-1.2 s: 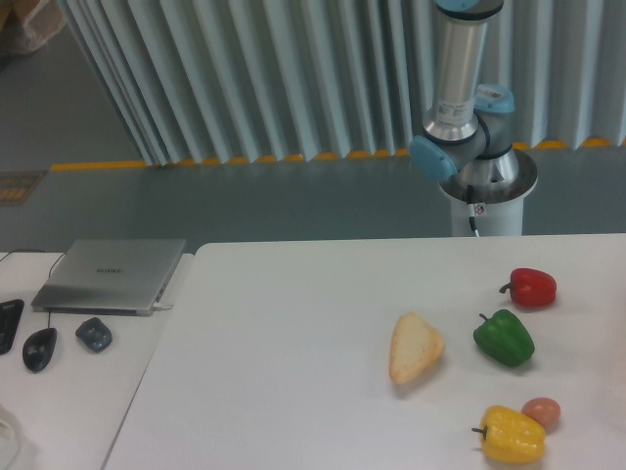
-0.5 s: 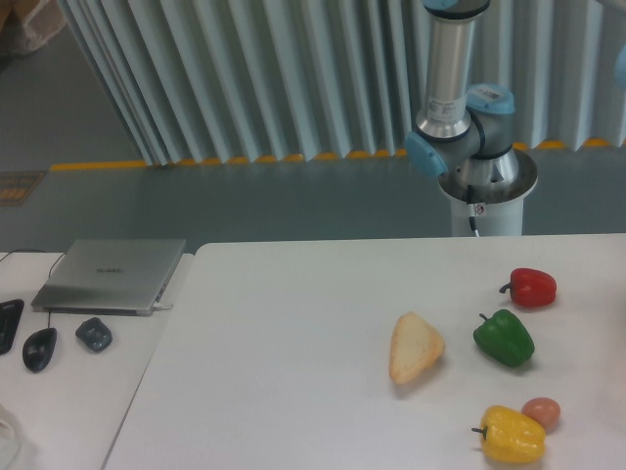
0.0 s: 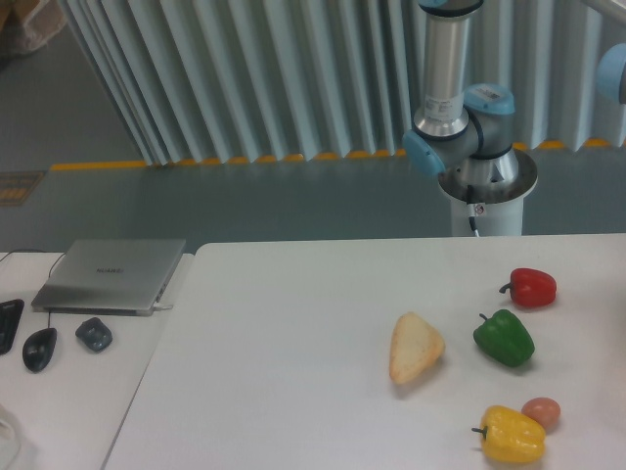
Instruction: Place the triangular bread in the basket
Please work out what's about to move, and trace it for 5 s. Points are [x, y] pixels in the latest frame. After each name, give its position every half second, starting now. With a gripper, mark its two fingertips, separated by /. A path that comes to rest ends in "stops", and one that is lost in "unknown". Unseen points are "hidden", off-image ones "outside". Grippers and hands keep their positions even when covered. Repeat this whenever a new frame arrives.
triangular bread: [415, 349] [415, 349] [415, 349] [415, 349] [415, 349] [415, 349] [416, 351] [423, 348] [442, 331] [516, 313] [604, 298]
gripper: outside outside/[609, 254] [590, 296]/[534, 271] [497, 332]/[446, 314] [455, 352]/[412, 329] [444, 364]/[404, 340] [439, 371]/[401, 346] [427, 365]/[417, 358] [438, 343]/[431, 338] [497, 324]/[490, 320] [613, 305]/[602, 298]

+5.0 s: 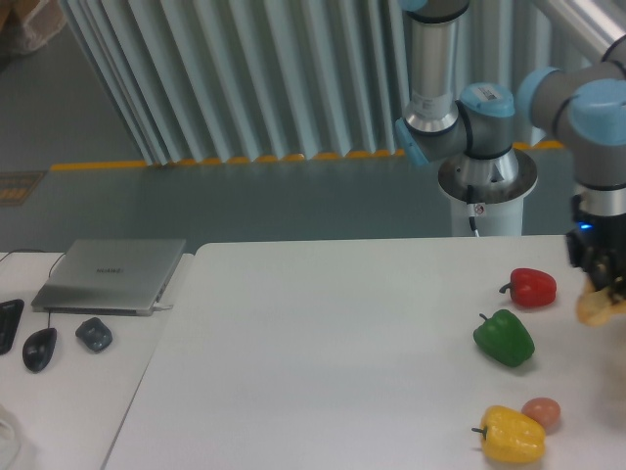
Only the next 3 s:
gripper: [613, 305]/[602, 298] outside outside outside outside outside/[593, 305] [589, 325]/[551, 289]

